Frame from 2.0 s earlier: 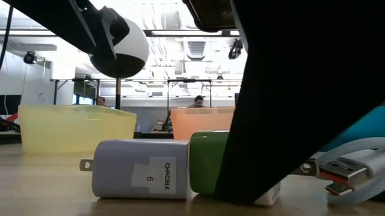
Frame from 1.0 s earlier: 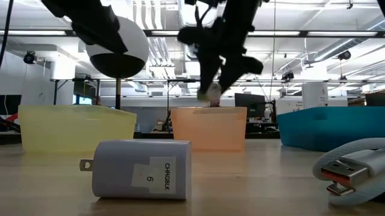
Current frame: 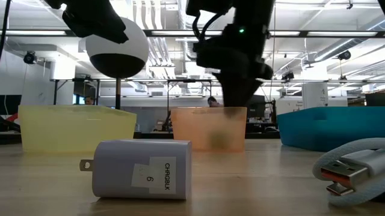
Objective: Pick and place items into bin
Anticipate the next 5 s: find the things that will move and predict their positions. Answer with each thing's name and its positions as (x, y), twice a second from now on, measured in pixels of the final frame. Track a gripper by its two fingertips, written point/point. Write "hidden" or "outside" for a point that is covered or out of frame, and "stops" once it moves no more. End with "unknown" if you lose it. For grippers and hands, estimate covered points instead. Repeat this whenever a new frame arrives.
green charger block: (219, 140) (233, 140) (233, 140) (233, 140) (233, 140) (233, 140) (221, 142) (211, 142) stops
lavender charger block: (141, 169) (141, 169) (141, 169) (141, 169) (152, 144) (208, 20) (223, 140) (217, 142) stops
orange plastic bin: (209, 129) (223, 129) stops
white bundled cable: hidden hidden hidden hidden hidden hidden hidden hidden hidden (3, 176) (37, 72)
robot's left gripper: (127, 41)/(125, 31) (128, 42)/(127, 33) (111, 60)/(106, 51) (88, 48)/(77, 33) (71, 46)/(55, 30) (70, 46)/(51, 31) (66, 51)/(49, 37) outside outside outside outside
robot's right gripper: (227, 119)/(232, 118) (241, 92)/(245, 91) (206, 17)/(205, 41) (154, 114)/(167, 127) (136, 185)/(170, 174) (195, 25)/(209, 34) (226, 95)/(242, 93) (267, 28)/(252, 39) (290, 6)/(276, 31) (284, 3)/(275, 29) (265, 6)/(269, 29)

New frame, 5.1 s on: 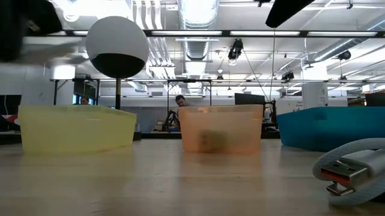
white bundled cable: (42, 55) (76, 67) (83, 140) (83, 145) stops
grey braided USB cable: (361, 172) (361, 172) (361, 172) (361, 172) (361, 172) (354, 169) (332, 160) (326, 162) stops
robot's left gripper: (7, 63)/(6, 63) (84, 70)/(86, 69) (104, 41)/(108, 20) (173, 32)/(171, 11) (318, 43)/(351, 11) (356, 125)/outside (318, 165)/(360, 173) (226, 104)/(233, 104) (118, 67)/(119, 65) (39, 42)/(40, 40) (31, 35)/(32, 32)
robot's right gripper: (259, 8)/(268, 29) (243, 29)/(264, 42) (260, 34)/(273, 43) outside outside outside outside outside outside outside outside

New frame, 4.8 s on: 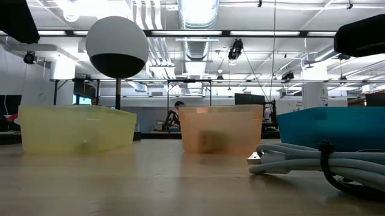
black bundled cable: hidden hidden hidden (236, 35) (182, 25) (128, 16) (100, 24) (81, 42) (72, 88) (63, 134) (61, 143)
robot's left gripper: (32, 41)/(33, 39) (29, 27)/(30, 24) (29, 25)/(30, 22) (50, 5)/outside (75, 2)/outside outside outside (57, 33)/(57, 33) (56, 77)/(56, 77) (66, 86)/(61, 90) outside
robot's right gripper: outside outside outside (223, 39)/(222, 39) (127, 21)/(127, 22) (105, 14)/(106, 14) (97, 4)/(97, 5) (146, 38)/(151, 45) (162, 32)/(172, 40) (208, 24)/(210, 34) outside/(358, 57)

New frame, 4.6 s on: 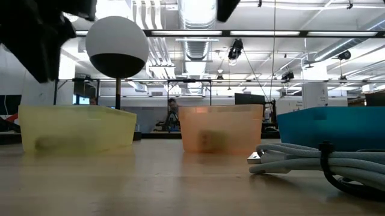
black looped cable: (368, 183) (368, 183) (368, 183) hidden hidden hidden hidden hidden (160, 26) (126, 21) (113, 35)
robot's left gripper: (55, 81)/(47, 83) outside outside outside outside outside outside outside outside (99, 11)/outside (113, 19)/(113, 9)
robot's right gripper: (224, 14)/(220, 26) outside outside outside outside outside outside (324, 105)/(322, 105) (149, 22)/(150, 23) (118, 24)/(120, 25) (113, 22)/(115, 24)

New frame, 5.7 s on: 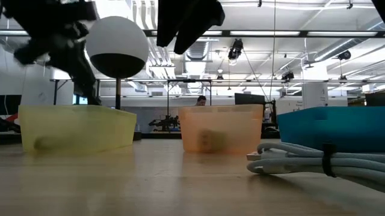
grey braided USB cable: (325, 164) (325, 164) (325, 164) (323, 165) (322, 166) (293, 137) (165, 17) (126, 2) (117, 0) hidden hidden
black looped cable: (81, 90) (72, 121) (73, 125) stops
robot's left gripper: (95, 79)/(95, 79) (89, 93)/(84, 100) (61, 2)/outside outside outside outside outside (65, 24)/(68, 1) (92, 4)/outside (101, 12)/outside (103, 14)/(103, 12)
robot's right gripper: (162, 48)/(176, 54) (216, 45)/(217, 52) outside/(322, 78) outside/(383, 188) (313, 175)/(321, 169) (296, 195)/(302, 192) (124, 25)/(125, 25) outside outside outside outside/(100, 4)

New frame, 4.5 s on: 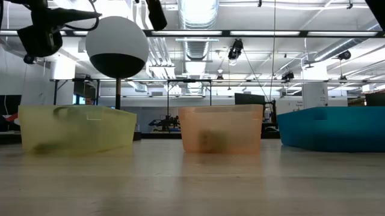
grey braided USB cable: hidden hidden (78, 92) (80, 104) (81, 119) (88, 128) stops
black looped cable: (73, 125) (73, 125) (73, 125) (73, 125) (73, 126) (81, 131) stops
robot's left gripper: (101, 12)/outside (103, 14)/(103, 12) (85, 83)/(89, 77) (67, 95)/(78, 78) (76, 114)/(87, 100) (97, 48)/(103, 28) outside outside outside outside (90, 32)/(76, 18)
robot's right gripper: outside outside/(100, 4) (125, 14)/(142, 30) (133, 16)/(152, 35) (135, 20)/(151, 35) (141, 20)/(155, 33) outside outside/(228, 6) outside outside/(306, 8) (310, 20)/(307, 25)

